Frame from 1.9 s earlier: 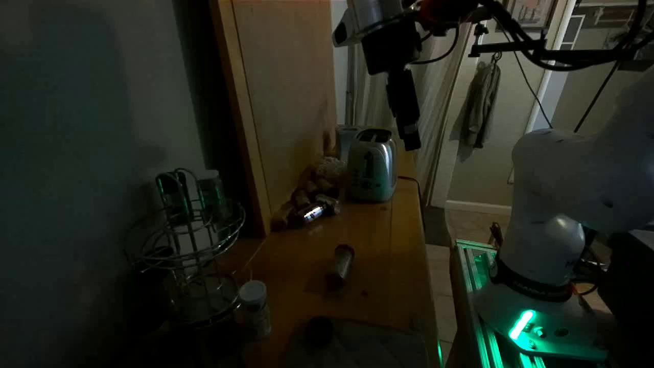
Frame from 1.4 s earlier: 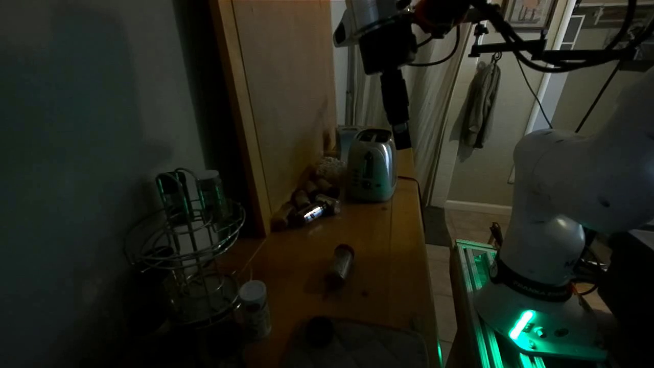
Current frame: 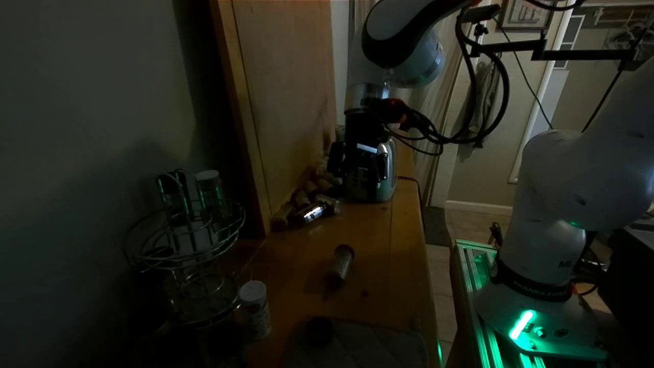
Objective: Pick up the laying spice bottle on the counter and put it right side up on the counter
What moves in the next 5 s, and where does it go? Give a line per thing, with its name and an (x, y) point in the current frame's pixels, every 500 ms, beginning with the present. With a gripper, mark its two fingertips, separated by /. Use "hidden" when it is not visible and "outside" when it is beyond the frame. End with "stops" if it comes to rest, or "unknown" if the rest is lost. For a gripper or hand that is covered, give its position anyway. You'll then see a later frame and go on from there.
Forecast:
gripper: (371, 199)/(342, 198) (368, 205)/(335, 196) (359, 217)/(322, 207) (354, 229)/(317, 222) (357, 239)/(322, 234) (362, 242)/(325, 237) (366, 247)/(330, 243) (357, 252)/(323, 246) (346, 259)/(327, 255) (354, 258)/(319, 250) (357, 261)/(324, 254)

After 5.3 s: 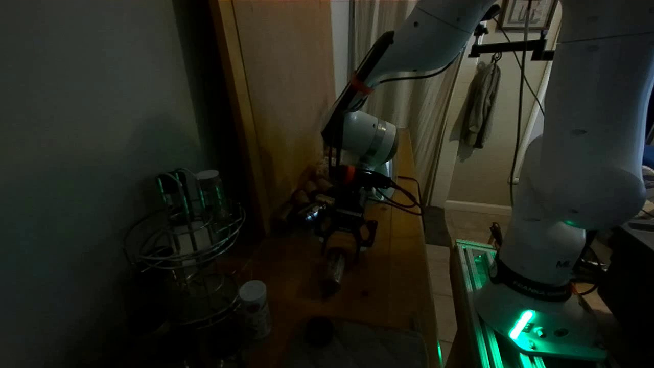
spice bottle with dark cap: (334, 270) (335, 271) (333, 270) (328, 268) (332, 265) (335, 260) (335, 253) (335, 245) (334, 235) (331, 229) (329, 228)
gripper: (357, 263)/(327, 257) (354, 262)/(330, 256) (349, 261)/(329, 256) (343, 258)/(323, 254) (342, 251)/(322, 250) (347, 237)/(326, 239) (345, 233)/(324, 234) (344, 223)/(325, 224) (343, 215)/(324, 216) (341, 213)/(322, 212) (339, 213)/(318, 212)

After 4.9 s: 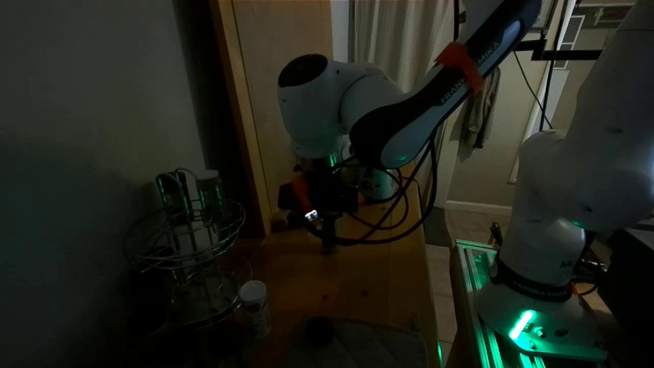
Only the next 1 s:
gripper: (339, 212)/(320, 211) (344, 214)/(308, 212) (343, 204)/(306, 202)

